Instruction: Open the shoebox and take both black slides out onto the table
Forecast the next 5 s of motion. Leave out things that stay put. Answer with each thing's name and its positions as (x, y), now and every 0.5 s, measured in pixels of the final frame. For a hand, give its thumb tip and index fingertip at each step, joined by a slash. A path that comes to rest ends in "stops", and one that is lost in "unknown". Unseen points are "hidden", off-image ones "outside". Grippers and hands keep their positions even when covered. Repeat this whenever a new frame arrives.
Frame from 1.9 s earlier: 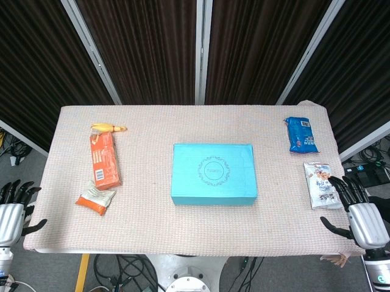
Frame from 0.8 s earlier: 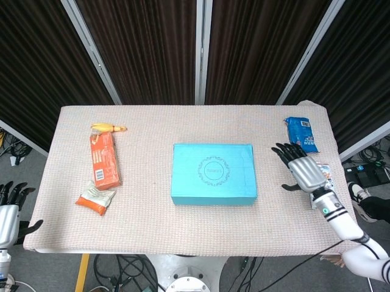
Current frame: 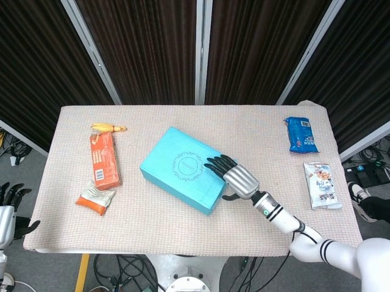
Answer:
turquoise shoebox: (186, 171) (186, 171) (185, 170) (186, 163) (199, 149) (205, 147) stops
right robot hand: (222, 197)/(204, 165) (235, 188)/(215, 159) (227, 178)/(215, 164) (229, 168)/(225, 154) (243, 145)/(253, 134) (252, 138)/(268, 118) (235, 167)/(233, 136) (226, 175)/(217, 144) (219, 182)/(209, 151) (214, 187)/(209, 158) (207, 189)/(201, 170)

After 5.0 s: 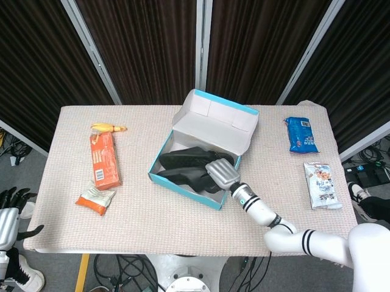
black slide sandal: (193, 179) (191, 178) (198, 164) (255, 168) (273, 173) (269, 176) stops
black slide sandal: (196, 159) (196, 160) (196, 162) (196, 162) (196, 162) (196, 162) (196, 162) (196, 162) (196, 162) (199, 164) (193, 148)
left robot hand: (44, 226)/(37, 195) (43, 226)/(37, 195) (44, 223)/(38, 192) (48, 220)/(43, 189) (49, 218)/(45, 186) (70, 200)/(71, 168) (118, 178)/(128, 148) (169, 173)/(184, 145) (180, 172)/(194, 145) (182, 169)/(193, 150) (163, 152)/(178, 136)
right robot hand: (207, 189)/(201, 170) (204, 186)/(196, 170) (219, 175)/(205, 150) (274, 183)/(266, 157) (290, 191)/(289, 168) (288, 185)/(298, 154) (291, 171)/(308, 130) (294, 166)/(312, 123) (298, 169)/(315, 125) (303, 168)/(322, 125) (303, 169)/(321, 125)

